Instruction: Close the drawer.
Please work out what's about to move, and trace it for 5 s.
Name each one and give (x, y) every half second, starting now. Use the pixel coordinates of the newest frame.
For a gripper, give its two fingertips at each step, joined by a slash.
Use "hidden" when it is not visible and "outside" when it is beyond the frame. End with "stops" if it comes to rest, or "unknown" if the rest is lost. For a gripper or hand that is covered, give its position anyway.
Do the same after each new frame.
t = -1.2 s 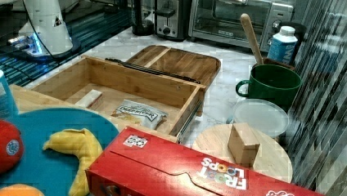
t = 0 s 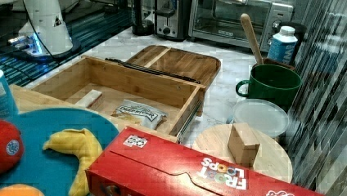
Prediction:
wooden drawer with black handle: (125, 100) (125, 100) (125, 100) (125, 100) (125, 100) (125, 100) (125, 100) (120, 104) (116, 108) (111, 112) (101, 122)
robot gripper: outside outside (191, 14)/(194, 15) (187, 28)/(189, 28) (180, 51)/(183, 51) (163, 66)/(166, 66) (167, 63)/(169, 64) (159, 70)/(162, 71) (152, 77)/(155, 77) (144, 84)/(147, 84) (136, 94)/(140, 94)

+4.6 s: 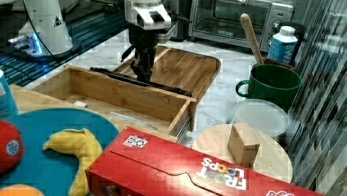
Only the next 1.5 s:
wooden drawer with black handle: (111, 113) (98, 125) (86, 137) (74, 148)
robot gripper: (143, 85)/(146, 86) (135, 96)/(138, 97) (127, 107)/(131, 108) (120, 118)/(123, 119)

